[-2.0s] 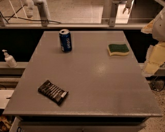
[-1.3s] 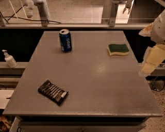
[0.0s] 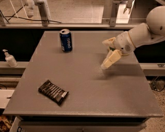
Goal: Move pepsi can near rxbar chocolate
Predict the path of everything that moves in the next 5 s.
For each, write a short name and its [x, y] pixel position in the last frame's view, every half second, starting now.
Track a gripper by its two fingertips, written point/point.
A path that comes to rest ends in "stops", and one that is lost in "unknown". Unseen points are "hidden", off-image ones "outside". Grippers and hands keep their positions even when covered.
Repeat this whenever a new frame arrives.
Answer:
blue pepsi can: [65, 41] [65, 41] [63, 40] [59, 38] [59, 38] [60, 37] [61, 37] [60, 36] [59, 36] stops
robot gripper with yellow fingers: [103, 43]/[103, 68] [86, 42]/[86, 66] [69, 42]/[69, 65] [61, 39]/[61, 63] [61, 38]/[61, 63] [64, 35]/[64, 60] [67, 32]/[67, 57] [65, 30]/[65, 55] [63, 28]/[62, 53] [61, 27]/[59, 51] [60, 28]/[56, 48]

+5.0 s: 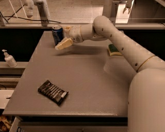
blue pepsi can: [58, 36] [57, 37] [57, 37] [56, 40] [55, 45] [56, 55] [58, 66] [59, 71] [58, 73] [57, 74] [57, 75]
robot gripper with yellow fingers: [60, 28]/[56, 48] [58, 31]/[56, 42] [58, 31]/[56, 40] [57, 33]/[55, 43] [57, 37]/[56, 48] [58, 47]/[58, 59] [59, 56]/[61, 70] [60, 60]/[63, 75] [59, 62]/[62, 78] [58, 62]/[64, 79] [59, 59]/[70, 82]

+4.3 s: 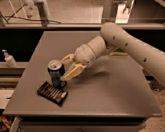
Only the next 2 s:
robot gripper with yellow fingers: [58, 63]/[62, 79] [59, 60]/[68, 81] [59, 57]/[75, 83] [64, 51]/[82, 82] [75, 43]/[91, 73]

